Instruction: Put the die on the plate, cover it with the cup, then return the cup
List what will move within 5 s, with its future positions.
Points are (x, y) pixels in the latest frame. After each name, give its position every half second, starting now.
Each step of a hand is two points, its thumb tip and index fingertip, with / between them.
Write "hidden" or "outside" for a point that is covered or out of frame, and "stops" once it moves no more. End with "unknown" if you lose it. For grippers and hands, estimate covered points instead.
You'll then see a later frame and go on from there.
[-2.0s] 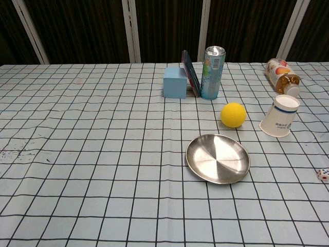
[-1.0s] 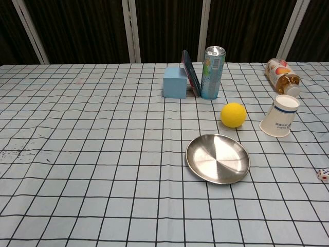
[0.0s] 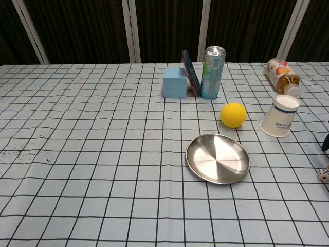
white die: (323, 174) (323, 174) (323, 174) (323, 174) (323, 174) (323, 174) (324, 173) (326, 169) hidden (257, 126) (225, 136)
robot hand with orange thumb tip: (328, 167)/(323, 149) (328, 173)/(327, 155) (328, 178)/(326, 161) (327, 180)/(321, 163) (325, 182)/(319, 165) (327, 182)/(323, 167) (328, 181)/(327, 166) (328, 176)/(328, 161) outside (258, 132)/(260, 119) (226, 142)/(227, 130)

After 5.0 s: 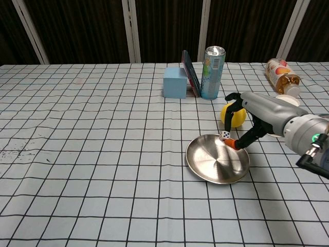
white die: (225, 136) (224, 157) stops
white paper cup: (280, 116) (280, 116) (280, 116) (280, 116) (280, 116) (280, 116) (280, 116) (281, 117) (281, 117) (279, 116) (278, 104)
robot hand with orange thumb tip: (226, 142)/(227, 130) (226, 163)/(226, 151) (229, 165)/(218, 137) (242, 145)/(232, 110) (277, 112)/(267, 72) (289, 114)/(277, 75) (283, 111)/(272, 85) (288, 112)/(277, 88) (289, 114)/(280, 93) (287, 114)/(279, 94) (285, 101)/(278, 80)

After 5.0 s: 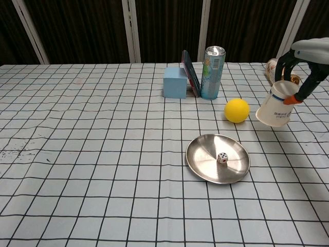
white paper cup: (278, 104) (247, 116) (232, 133) (226, 148) (215, 153) (205, 142) (209, 136) (218, 144) (206, 158) (200, 155) (203, 140)
round metal plate: (218, 159) (218, 159) (218, 159) (218, 159) (215, 158) (210, 155) (213, 153) (220, 155) (214, 163) (212, 162) (210, 159)
robot hand with orange thumb tip: (285, 101)/(278, 80) (257, 113)/(246, 89) (241, 130)/(231, 106) (235, 146)/(224, 122) (221, 151)/(211, 127) (210, 141)/(203, 118) (214, 135)/(208, 112) (225, 144)/(215, 120) (214, 158)/(201, 132) (208, 154)/(197, 129) (210, 140)/(201, 117)

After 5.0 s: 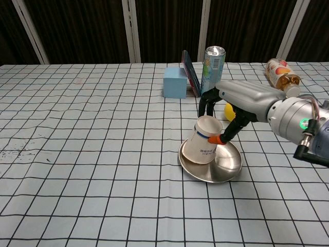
white die: hidden hidden (207, 156) hidden hidden hidden hidden hidden hidden (214, 132) (214, 132)
white paper cup: (203, 140) (210, 140) (225, 146) (216, 162) (197, 158) (186, 146) (199, 128) (218, 130) (240, 114) (286, 116) (284, 117)
round metal plate: (210, 159) (213, 158) (213, 159) (206, 171) (206, 172) (201, 162) (196, 149) (204, 141) (207, 140) stops
robot hand with orange thumb tip: (210, 140)/(201, 117) (219, 141)/(209, 117) (240, 150)/(227, 125) (233, 167)/(216, 140) (213, 164)/(195, 137) (197, 151)/(182, 126) (209, 133)/(197, 109) (229, 134)/(214, 110) (252, 118)/(237, 94) (298, 118)/(281, 98) (299, 122)/(278, 97)

